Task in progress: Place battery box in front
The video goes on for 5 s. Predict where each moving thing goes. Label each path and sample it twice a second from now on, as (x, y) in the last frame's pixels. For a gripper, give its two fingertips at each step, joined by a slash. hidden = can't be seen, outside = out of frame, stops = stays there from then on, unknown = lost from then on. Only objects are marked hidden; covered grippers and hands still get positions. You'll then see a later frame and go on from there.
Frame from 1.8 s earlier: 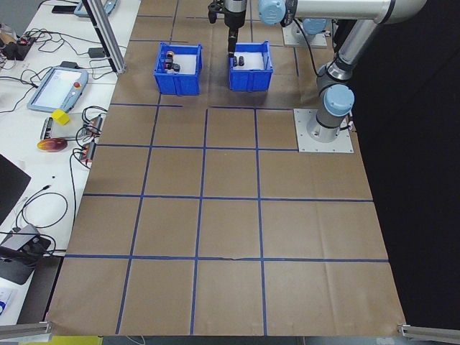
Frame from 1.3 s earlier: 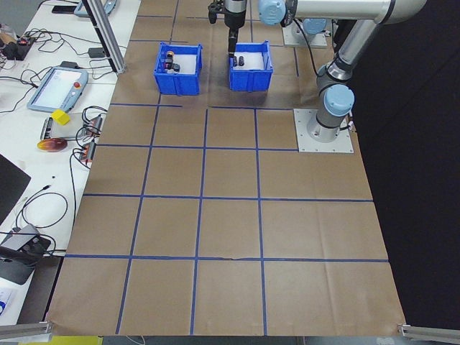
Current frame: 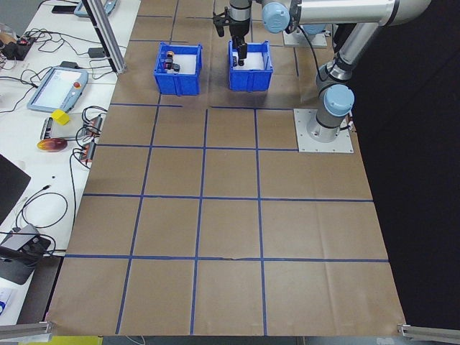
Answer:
blue bin with black batteries: (250, 67) (250, 67) (250, 67) (250, 67) (250, 67) (250, 67) (251, 67) (251, 67) (252, 66) (252, 64) (239, 68)
blue bin with push buttons: (178, 69) (178, 69) (178, 69) (178, 69) (178, 69) (178, 69) (178, 69) (177, 67) (174, 59) (170, 52) (173, 35)
right gripper: (241, 63)/(236, 52) (250, 57)/(260, 55) (257, 54)/(277, 58) (259, 57)/(278, 60) (262, 60)/(280, 62) (264, 62)/(277, 62) (265, 62)/(272, 62) (266, 62)/(270, 62) (267, 60)/(270, 61) (267, 59)/(271, 59) (256, 62)/(260, 63)
left gripper: outside outside outside outside (183, 34)/(202, 37) (185, 46)/(203, 47) (187, 59)/(205, 60) (189, 66)/(204, 66) (189, 58)/(199, 58) (189, 50)/(194, 50) outside

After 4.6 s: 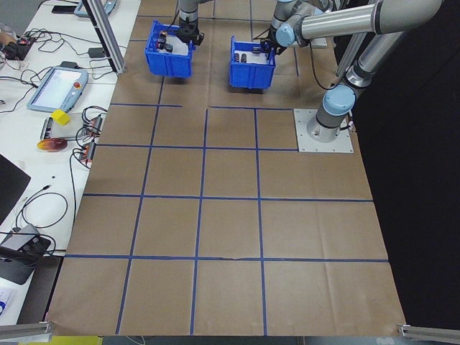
blue bin with black batteries: (252, 64) (236, 69) (220, 74) (201, 72) (180, 63) (173, 61) (171, 61) (172, 64) stops
blue bin with push buttons: (170, 50) (173, 31) (177, 12) (183, 2) (191, 1) (194, 0) (199, 0) (206, 1) (214, 2) (220, 12) (227, 23)
right gripper: (267, 58)/(271, 59) (253, 63)/(257, 64) (239, 68)/(243, 69) (221, 68)/(224, 68) (198, 62)/(201, 62) (190, 59)/(193, 59) (187, 58)/(191, 58) (188, 60)/(193, 60) (188, 61)/(194, 61) (191, 52)/(202, 55) (195, 41)/(211, 48)
left gripper: (189, 48)/(193, 49) outside outside outside outside outside outside outside outside outside (241, 19)/(244, 19)

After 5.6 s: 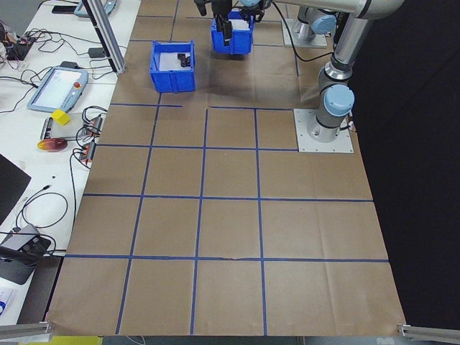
blue bin with push buttons: (232, 33) (241, 40) (242, 50) (242, 56) stops
right gripper: (226, 45)/(219, 34) (234, 54)/(233, 43) (239, 57)/(239, 46) stops
left gripper: (250, 26)/(254, 26) (259, 34)/(262, 34) (260, 44)/(264, 44) (260, 50)/(264, 50) (256, 49)/(264, 50) (249, 44)/(265, 47) outside outside outside outside outside

